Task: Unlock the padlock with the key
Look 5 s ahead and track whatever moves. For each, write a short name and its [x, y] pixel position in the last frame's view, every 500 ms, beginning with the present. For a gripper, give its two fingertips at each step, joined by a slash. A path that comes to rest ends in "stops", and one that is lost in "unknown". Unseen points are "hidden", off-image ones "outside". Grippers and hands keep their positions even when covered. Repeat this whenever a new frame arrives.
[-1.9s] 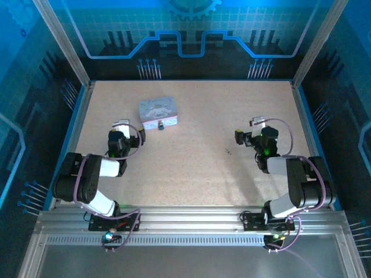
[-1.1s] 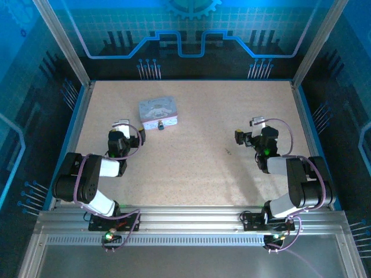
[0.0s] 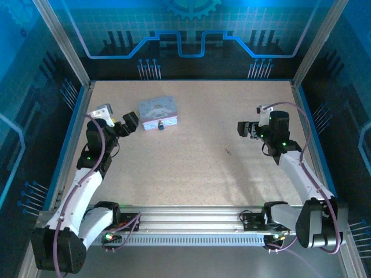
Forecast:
small metal key: [228, 152] [228, 152] [228, 152] [228, 152] [228, 152] [228, 152] [228, 152] hidden hidden [212, 123] [201, 123]
robot's left gripper: [114, 119]/[132, 113] [148, 135]/[161, 129] [160, 136]/[171, 130] [160, 136]/[172, 130] [160, 136]/[172, 130] [161, 136]/[172, 130] [160, 136]/[172, 130] [160, 136]/[172, 130] [163, 135]/[172, 128] [172, 127]/[176, 123] [184, 119]/[186, 116]
robot's right gripper: [241, 123]/[261, 122] [230, 143]/[246, 142] [227, 148]/[239, 149] [224, 150]/[234, 150] [225, 151]/[232, 152] [226, 152]/[231, 152] [227, 152]/[228, 152] [227, 151]/[227, 151] [223, 140]/[223, 140] [215, 123]/[215, 123] [203, 123]/[203, 123]

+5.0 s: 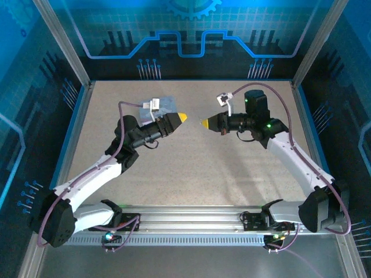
small metal key: [201, 123] [194, 123] [192, 123] [192, 124] [192, 124] [192, 124] [191, 124] [193, 125] [197, 128] [200, 131] [208, 134]
robot's left gripper: [184, 119]/[186, 116] [190, 119]/[192, 117] [191, 118]/[192, 117] [191, 117]/[191, 117] [191, 117]/[191, 117] [191, 117]/[191, 117] [191, 117]/[191, 117] [191, 117]/[191, 117] [187, 119]/[191, 118] [170, 112]/[186, 110] [170, 112]/[188, 111]
robot's right gripper: [203, 123]/[203, 123] [197, 124]/[197, 124] [195, 126]/[195, 126] [195, 126]/[195, 126] [194, 124]/[195, 123] [193, 127]/[194, 125] [192, 127]/[193, 126] [193, 127]/[193, 127] [195, 130]/[195, 130] [201, 134]/[201, 134] [210, 137]/[210, 137]

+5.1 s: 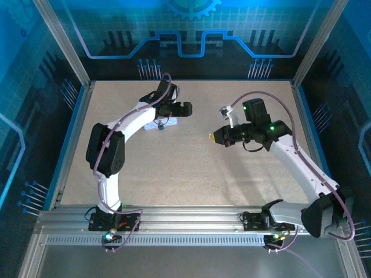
small metal key: [209, 135] [216, 135] [222, 132] [228, 130] [232, 130] stops
light blue tin box: [158, 113] [158, 113] [160, 114] [162, 117] [163, 119] [163, 119] [164, 119] [164, 119] [168, 122] [177, 128] [185, 133]
robot's left gripper: [170, 111]/[188, 111] [172, 109]/[190, 110] [174, 111]/[191, 114] [176, 121]/[194, 125] [181, 132]/[199, 138] [182, 124]/[200, 130] [174, 120]/[193, 125] [174, 124]/[192, 130] [178, 127]/[197, 133] [188, 134]/[206, 140] [196, 138]/[214, 146]
robot's right gripper: [212, 137]/[212, 137] [216, 138]/[216, 138] [221, 137]/[221, 137] [231, 133]/[231, 133] [234, 133]/[234, 133] stops

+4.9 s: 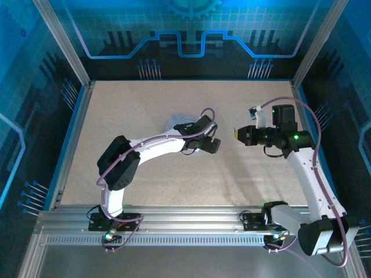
small metal key: [235, 130] [233, 131] [220, 132] [200, 134] [197, 136] [194, 137] stops
robot's left gripper: [195, 138]/[214, 145] [194, 140]/[213, 148] [170, 144]/[188, 148] [167, 147]/[182, 149] [171, 148]/[184, 150] [173, 151]/[185, 153] [176, 149]/[185, 151] [179, 148]/[185, 150] [180, 148]/[187, 150] stops
robot's right gripper: [236, 134]/[236, 134] [236, 134]/[236, 134] [220, 137]/[220, 137] [201, 138]/[201, 138] [195, 141]/[195, 141] stops

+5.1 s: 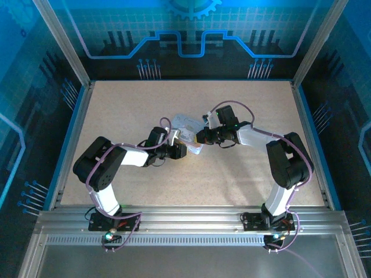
small metal key: [194, 137] [197, 139] [200, 145] [199, 140] [197, 135] [194, 131] stops
light blue tin box: [188, 134] [189, 134] [190, 135] [191, 133] [192, 129] [192, 125] stops
small blue padlock: hidden hidden hidden [187, 148] [185, 142] [183, 135] [183, 135] hidden hidden hidden hidden
robot's left gripper: [182, 150]/[187, 150] [182, 149]/[187, 150] [183, 147]/[188, 147] [180, 148]/[187, 148] [177, 137]/[184, 137] [175, 137]/[184, 138] [177, 139]/[186, 140] [180, 136]/[188, 138] [183, 137]/[189, 138] stops
robot's right gripper: [195, 140]/[196, 140] [198, 138]/[198, 138] [202, 153]/[202, 153] [200, 146]/[200, 146] [198, 138]/[198, 138] [195, 132]/[195, 132] stops

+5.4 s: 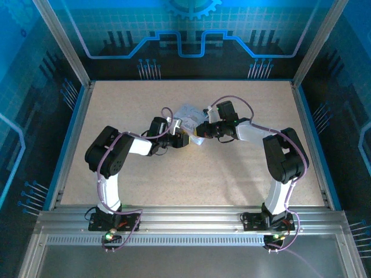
small metal key: [194, 130] [195, 131] [198, 137] [201, 146] [199, 147] [197, 148] [195, 148] [194, 146] stops
robot's right gripper: [195, 133]/[195, 133] [195, 133]/[195, 133] [200, 137]/[201, 137] [203, 153]/[203, 153] [200, 155]/[200, 155] [198, 154]/[198, 154] [197, 151]/[197, 151] [196, 149]/[196, 149] [196, 148]/[196, 148] stops

